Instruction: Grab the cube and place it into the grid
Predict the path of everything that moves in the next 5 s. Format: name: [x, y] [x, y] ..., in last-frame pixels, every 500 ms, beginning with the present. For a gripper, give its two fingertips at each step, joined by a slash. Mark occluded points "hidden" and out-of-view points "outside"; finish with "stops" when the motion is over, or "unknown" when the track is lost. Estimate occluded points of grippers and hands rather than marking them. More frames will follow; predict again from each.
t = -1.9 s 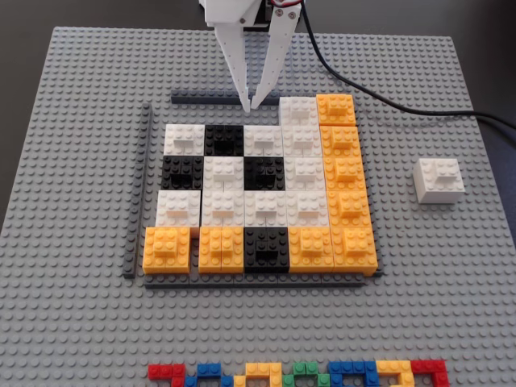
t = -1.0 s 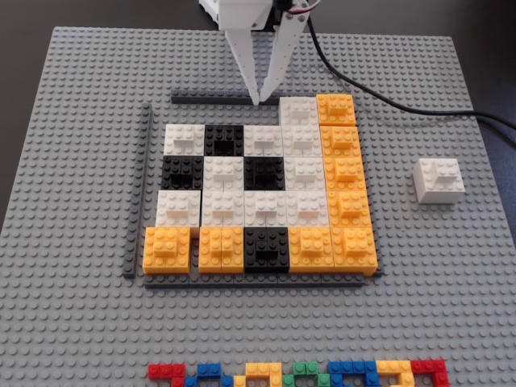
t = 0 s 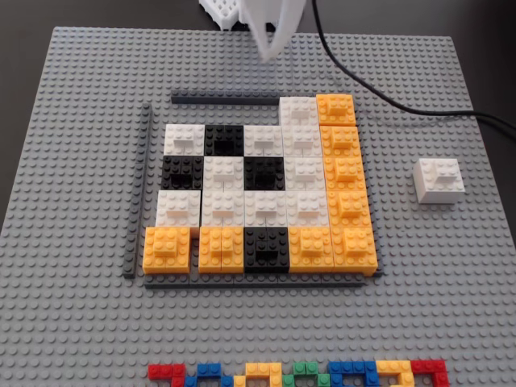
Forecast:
white brick cube: [439, 181] [439, 181] [439, 181] [439, 181] [439, 181] [439, 181] [439, 181] [439, 181] [439, 181] [437, 175] [418, 144]
white robot gripper: [265, 61]/[271, 57] [323, 31]/[330, 28] [401, 70]/[420, 67] [427, 131]/[487, 127] [429, 162]/[490, 158] [427, 169]/[487, 165] [429, 170]/[489, 166] [431, 172]/[482, 168] [431, 173]/[461, 171] [428, 167]/[455, 164] [409, 133]/[438, 130]

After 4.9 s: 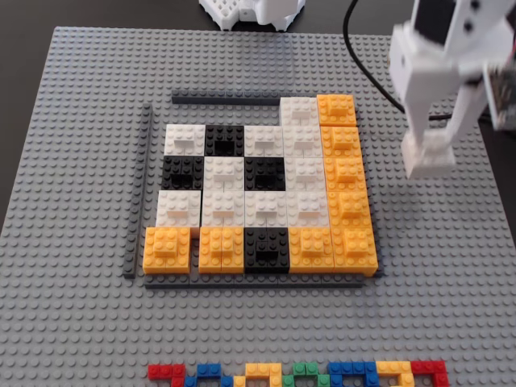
white brick cube: [428, 154] [378, 106] [328, 57] [279, 69] [240, 81] [242, 91] [252, 101] [261, 107] [262, 110] [263, 114] [263, 114]
white robot gripper: [420, 143]/[448, 140] [366, 92]/[398, 89] [312, 40]/[347, 39] [265, 53]/[297, 54] [227, 65]/[257, 69] [230, 78]/[258, 80] [240, 88]/[267, 90] [248, 95]/[275, 95] [249, 100]/[276, 101] [250, 106]/[278, 106] [249, 108]/[284, 109]

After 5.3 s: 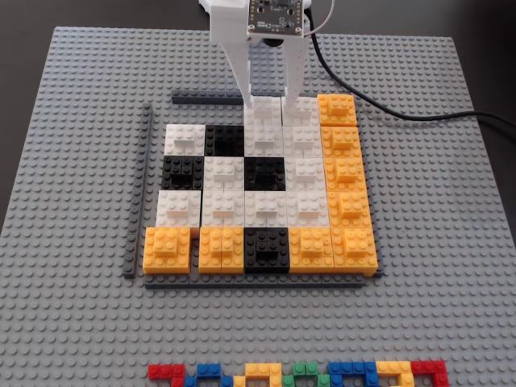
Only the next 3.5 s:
white robot gripper: [248, 108]/[287, 110] [248, 98]/[288, 100] [251, 73]/[278, 74] [254, 39]/[262, 38] [253, 77]/[259, 74] [255, 104]/[260, 101] [257, 112]/[264, 109] [257, 112]/[264, 109]

